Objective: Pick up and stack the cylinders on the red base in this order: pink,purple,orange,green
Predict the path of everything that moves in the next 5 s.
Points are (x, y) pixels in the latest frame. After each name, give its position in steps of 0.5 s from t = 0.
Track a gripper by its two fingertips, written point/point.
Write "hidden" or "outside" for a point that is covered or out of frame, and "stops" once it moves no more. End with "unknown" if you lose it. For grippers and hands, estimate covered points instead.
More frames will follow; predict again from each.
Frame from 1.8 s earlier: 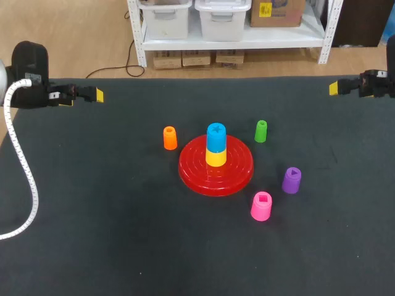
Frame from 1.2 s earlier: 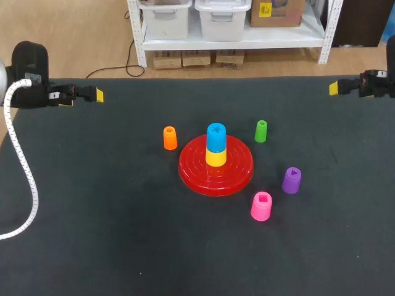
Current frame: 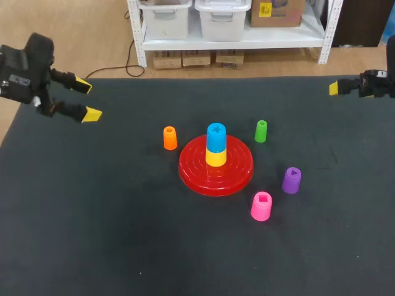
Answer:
robot's left gripper: (90, 91)/(98, 115) (116, 93)/(109, 128) (120, 93)/(116, 125) stops
robot's right gripper: (332, 91)/(360, 93) (332, 91)/(360, 93) (332, 91)/(360, 93) (332, 91)/(360, 93) (332, 91)/(360, 93) (312, 104)/(338, 92) (308, 116)/(327, 85) (293, 169)/(304, 133) (270, 198)/(279, 160) (262, 212)/(273, 177) (257, 212)/(267, 178)

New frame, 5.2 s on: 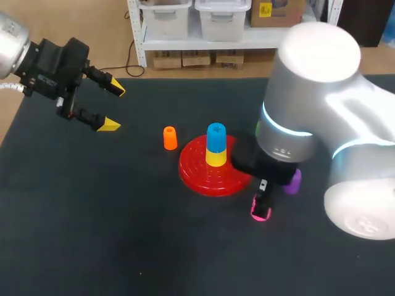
pink cylinder: (261, 206) (261, 206) (261, 206) (256, 176) (250, 146) (242, 121) (225, 119) (218, 119) (217, 121) stops
robot's right gripper: (260, 213)/(270, 180) (260, 218)/(269, 185) (261, 212)/(267, 191) (258, 203)/(262, 189) (256, 149)/(260, 134) (241, 124)/(244, 108) (222, 120)/(224, 105) (219, 122)/(221, 108) (219, 124)/(220, 110) (219, 127)/(220, 113) (219, 127)/(220, 114)

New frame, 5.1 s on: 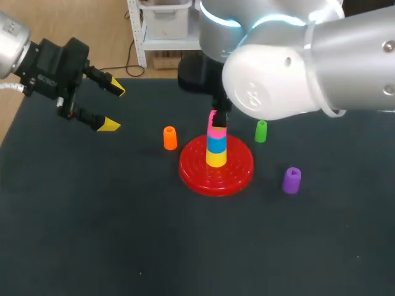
purple cylinder: (292, 180) (292, 180) (292, 180) (292, 180) (292, 180) (292, 180) (292, 180) (292, 180) (292, 177) (283, 146) (260, 100)
robot's right gripper: (218, 128)/(219, 114) (218, 129)/(218, 115) (215, 129)/(217, 108) (244, 120)/(252, 87) (282, 170)/(292, 138) (289, 184)/(302, 153) (287, 185)/(300, 156) (287, 185)/(299, 159) (290, 179)/(295, 168) (285, 150)/(289, 139) (263, 93)/(264, 78)

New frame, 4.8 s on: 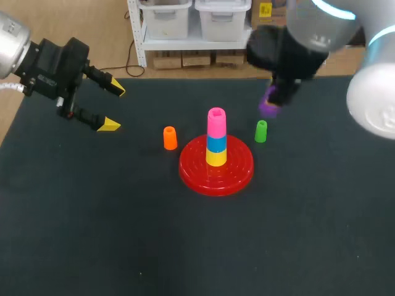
purple cylinder: (271, 102) (239, 97) (220, 99) (219, 101) (217, 103) stops
robot's right gripper: (271, 102)/(273, 88) (239, 98)/(239, 84) (220, 101)/(219, 87) (219, 106)/(218, 93) (218, 110)/(217, 97) (217, 106)/(216, 93) (218, 108)/(217, 95) (216, 110)/(215, 98) (217, 110)/(216, 98) (212, 110)/(211, 88) (202, 108)/(198, 72)

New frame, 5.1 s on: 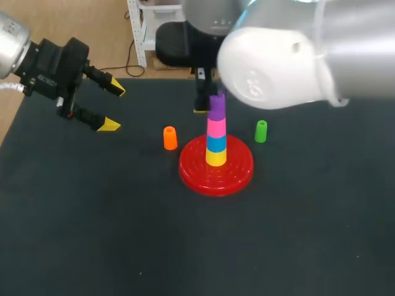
robot's right gripper: (199, 109)/(195, 73) (170, 117)/(168, 84) (166, 124)/(169, 92) (164, 125)/(172, 95) (165, 128)/(173, 100) (166, 133)/(176, 105) (167, 136)/(178, 109) (166, 140)/(177, 113) (166, 144)/(178, 117) (168, 146)/(179, 120) (168, 146)/(179, 120)

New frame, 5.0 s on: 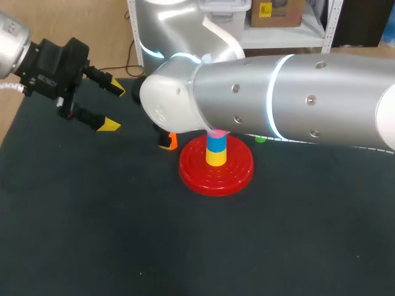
orange cylinder: (170, 138) (170, 138) (170, 135) (172, 117) (179, 85) (197, 56) (222, 53) (226, 78) (218, 85) (217, 84) (219, 89)
robot's right gripper: (168, 146)/(179, 120) (168, 144)/(175, 126) (170, 140)/(174, 131) (172, 121)/(175, 112) (178, 88)/(181, 78) (203, 60)/(204, 49) (230, 51)/(229, 39) (230, 80)/(229, 69) (222, 87)/(220, 75) (221, 86)/(219, 75) (225, 90)/(222, 79)

